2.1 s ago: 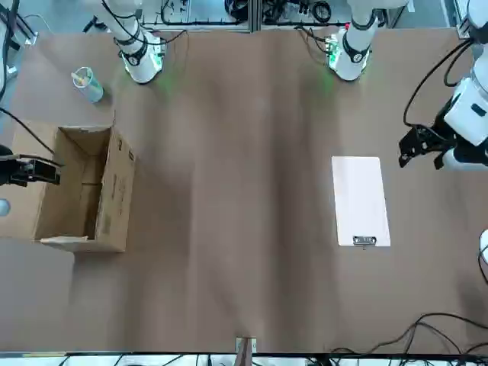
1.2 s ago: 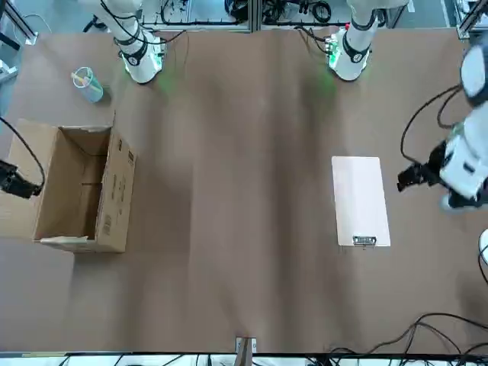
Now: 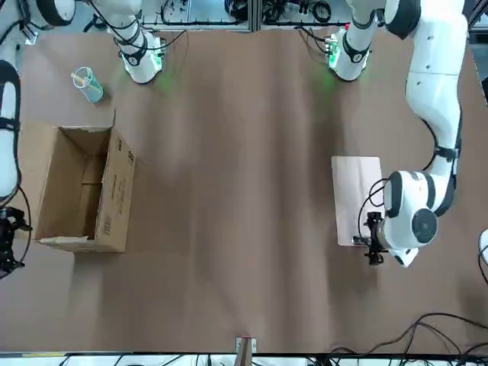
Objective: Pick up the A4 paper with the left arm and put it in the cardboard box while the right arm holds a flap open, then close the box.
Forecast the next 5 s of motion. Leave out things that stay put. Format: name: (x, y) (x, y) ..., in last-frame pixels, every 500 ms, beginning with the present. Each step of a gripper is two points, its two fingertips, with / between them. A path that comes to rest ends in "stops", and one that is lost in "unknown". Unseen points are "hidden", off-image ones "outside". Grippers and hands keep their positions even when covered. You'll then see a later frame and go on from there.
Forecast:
cardboard box: (79, 188) (79, 188) (79, 188) (79, 189) (84, 190) (113, 191) (160, 187) (194, 185) (224, 185) (234, 186) (237, 184)
white A4 paper with metal clip: (361, 201) (361, 201) (361, 202) (362, 203) (364, 204) (376, 201) (403, 194) (412, 181) (411, 165) (398, 151) (377, 141)
left gripper: (30, 227)/(23, 265) (39, 228)/(32, 264) (43, 231)/(38, 259) (43, 237)/(41, 253) (48, 242)/(48, 248) (73, 241)/(72, 247) (125, 233)/(124, 240) (159, 227)/(158, 234) (186, 226)/(184, 232) (198, 229)/(195, 234) (204, 231)/(200, 236)
right gripper: (364, 238)/(371, 257) (359, 239)/(369, 250) (358, 240)/(368, 246) (358, 242)/(367, 246) (360, 243)/(368, 245) (369, 242)/(377, 245) (388, 232)/(396, 237) (385, 208)/(393, 214) (375, 182)/(382, 190) (360, 170)/(366, 178) (346, 167)/(353, 174)

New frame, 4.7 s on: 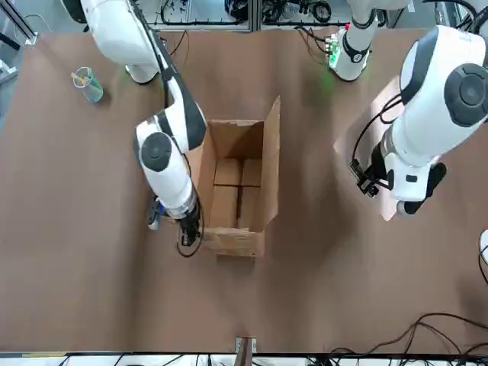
cardboard box: (236, 186) (238, 183) (239, 180) (239, 179) (238, 178) (237, 178) (236, 178) (236, 178) (237, 178) (236, 177) (234, 173)
white A4 paper with metal clip: (392, 146) (367, 138) (343, 131) (319, 131) (297, 136) (274, 141) (254, 154) (246, 168) (244, 172) (241, 175) (237, 169)
left gripper: (201, 230)/(197, 236) (206, 231)/(201, 236) (211, 232)/(204, 236) (198, 225)/(181, 231) (174, 214)/(141, 222) (149, 203)/(100, 213) (97, 201)/(37, 227) (58, 176)/(53, 185) (60, 171)/(56, 179) (66, 165)/(63, 175) (74, 175)/(73, 188)
right gripper: (355, 166)/(361, 175) (340, 168)/(348, 174) (325, 169)/(334, 173) (306, 172)/(316, 175) (285, 175)/(295, 179) (264, 179)/(274, 182) (244, 189)/(254, 193) (236, 203)/(245, 206) (233, 210)/(242, 213) (230, 208)/(239, 211) (225, 201)/(234, 204)

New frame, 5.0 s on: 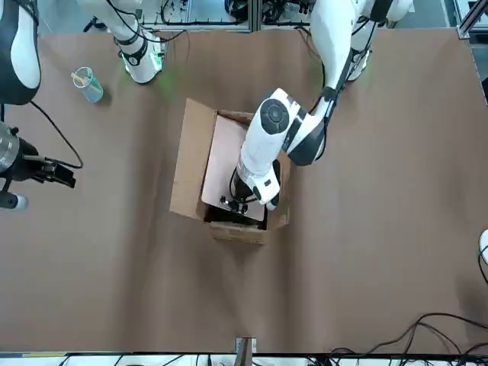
white A4 paper with metal clip: (237, 169) (236, 168) (238, 175) (241, 182) (241, 184) (241, 184) (239, 183) (237, 182) (237, 182) (237, 182) hidden
left gripper: (74, 175)/(73, 188) (75, 175)/(75, 187) (82, 167)/(64, 189) (89, 160)/(54, 191) (98, 152)/(63, 187) (123, 148)/(96, 188) (159, 146)/(144, 187) (182, 144)/(174, 186) (192, 140)/(182, 183) (213, 139)/(201, 180) (228, 146)/(216, 184)
right gripper: (225, 201)/(234, 204) (225, 201)/(236, 205) (251, 198)/(261, 203) (278, 196)/(286, 201) (301, 194)/(307, 210) (271, 185)/(274, 200) (254, 185)/(257, 200) (245, 186)/(247, 201) (247, 189)/(250, 205) (265, 198)/(269, 213) (307, 225)/(316, 234)

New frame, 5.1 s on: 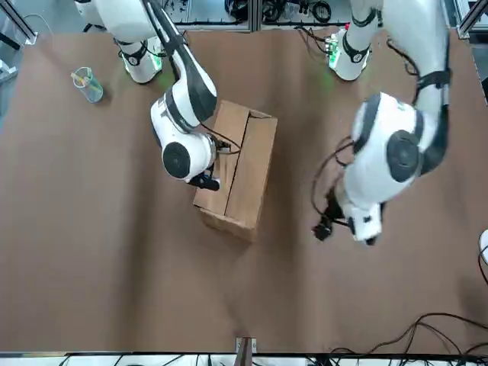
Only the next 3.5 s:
left gripper: (231, 148)/(219, 185) (233, 149)/(221, 185) (233, 149)/(222, 185) (236, 145)/(224, 184) (164, 167)/(131, 207) (120, 178)/(87, 212) (93, 183)/(76, 205) (66, 188)/(64, 199)
right gripper: (316, 230)/(325, 239) (379, 230)/(389, 239) (405, 200)/(406, 213) (404, 159)/(441, 165) (399, 165)/(435, 167) (397, 168)/(433, 170) stops

